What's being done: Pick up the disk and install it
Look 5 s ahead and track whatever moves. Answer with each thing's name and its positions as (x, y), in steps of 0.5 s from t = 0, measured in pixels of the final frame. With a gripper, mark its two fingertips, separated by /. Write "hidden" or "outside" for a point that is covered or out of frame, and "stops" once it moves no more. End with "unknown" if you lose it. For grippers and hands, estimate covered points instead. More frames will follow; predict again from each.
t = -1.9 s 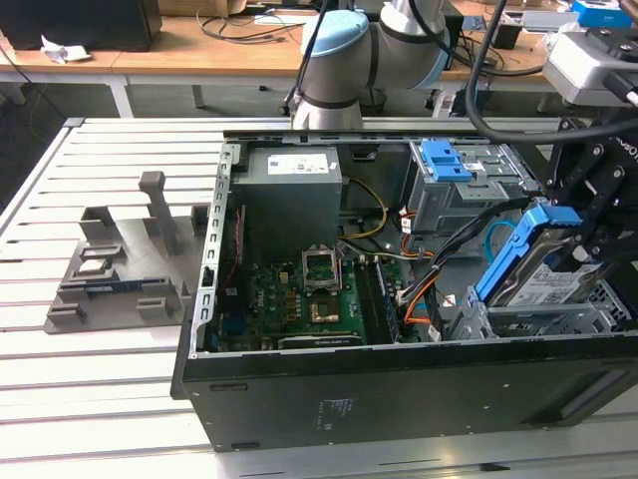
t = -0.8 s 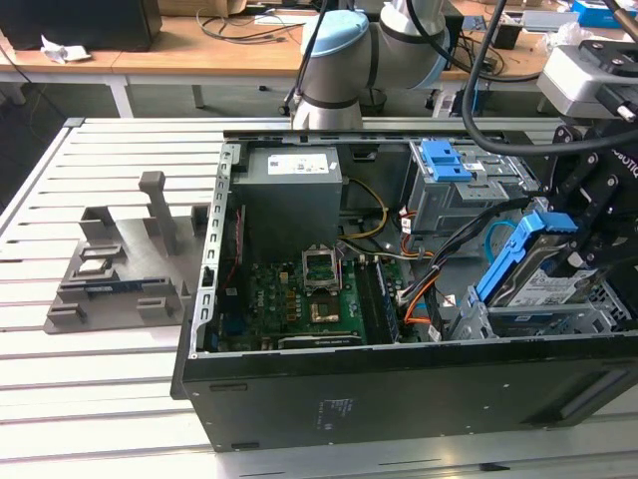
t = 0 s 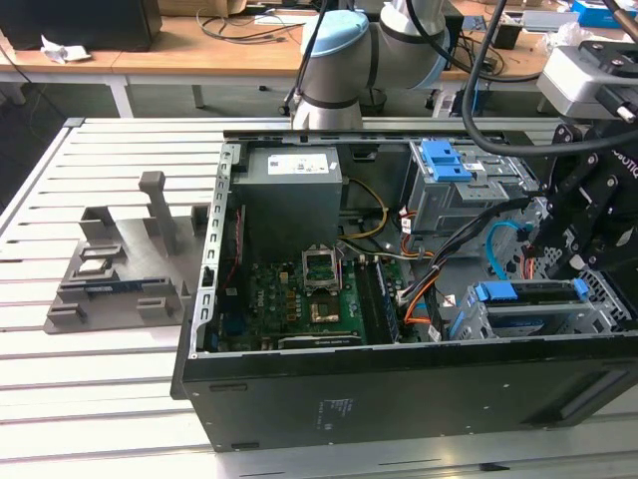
gripper: (547, 243)/(564, 272) (551, 252)/(558, 265) (554, 258)/(555, 258) (554, 258)/(554, 258) (550, 251)/(559, 267) (550, 244)/(567, 271) (564, 233)/(581, 259) (559, 224)/(574, 248) (553, 223)/(567, 245) (550, 227)/(564, 249) (550, 229)/(564, 251)

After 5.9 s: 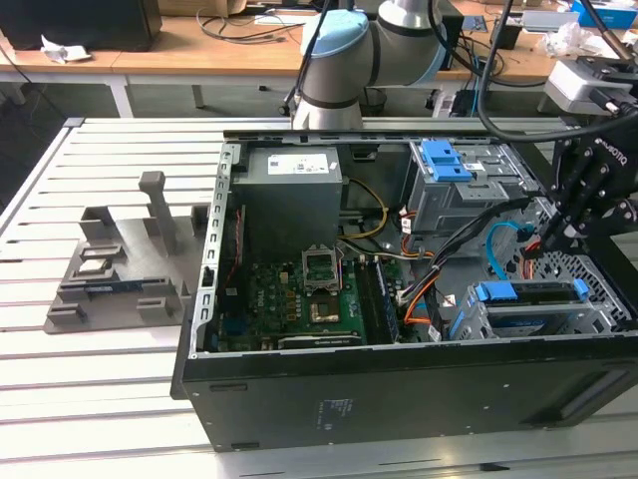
gripper: (555, 238)/(559, 244) (554, 239)/(558, 244) (546, 239)/(549, 245) (554, 254)/(557, 259) (566, 275)/(569, 281) (562, 273)/(566, 278) (560, 269)/(564, 275) (560, 271)/(564, 277) stops

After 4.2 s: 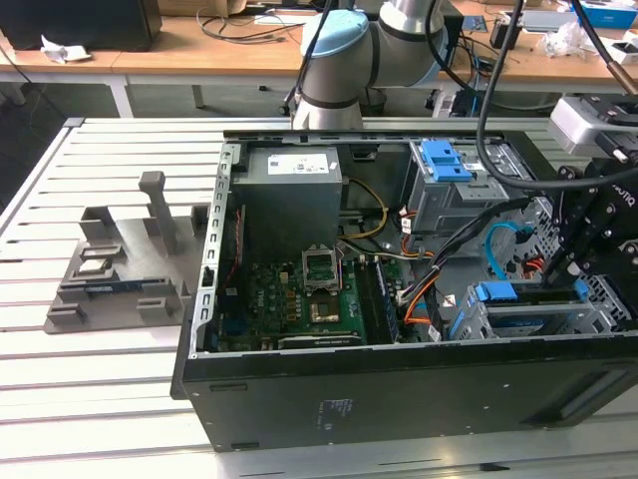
gripper: (558, 273)/(562, 279) (557, 274)/(561, 280) (558, 276)/(561, 281) (556, 278)/(559, 284) (558, 269)/(565, 280) (573, 255)/(573, 255) (584, 237)/(584, 238) (584, 237)/(585, 237) (584, 236)/(585, 237) (578, 227)/(592, 246) (566, 226)/(580, 246)

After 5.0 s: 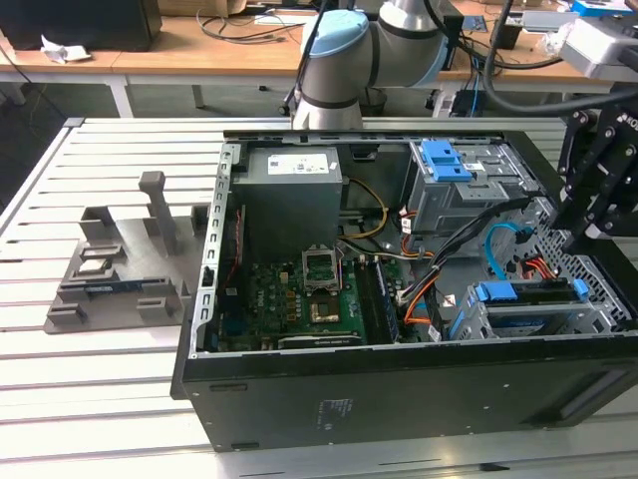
blue SATA cable: (501, 243) (501, 243) (501, 243) (502, 244) (502, 245) (502, 245) (502, 246) (504, 249) (508, 254) (511, 259) (513, 260)
gripper: (566, 226)/(580, 246) (552, 226)/(566, 246) (542, 223)/(555, 243) (532, 221)/(546, 240) (525, 227)/(540, 246) (525, 228)/(539, 247) (530, 235)/(534, 241) (530, 236)/(533, 241) (539, 253)/(542, 258) (545, 268)/(548, 273) (551, 274)/(555, 279)

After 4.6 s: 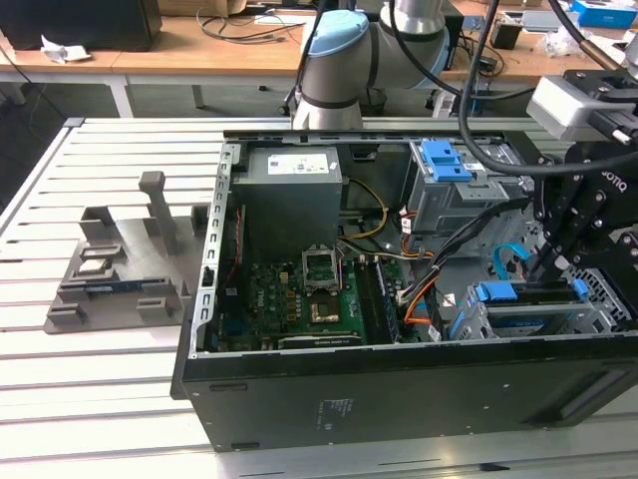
gripper: (546, 270)/(550, 275) (551, 275)/(555, 280) (554, 279)/(558, 284) (552, 283)/(556, 288) (549, 279)/(552, 284) (544, 273)/(547, 277) (543, 272)/(547, 277) (541, 269)/(549, 279) (551, 248)/(555, 253) (562, 227)/(563, 227) (574, 205)/(574, 206)

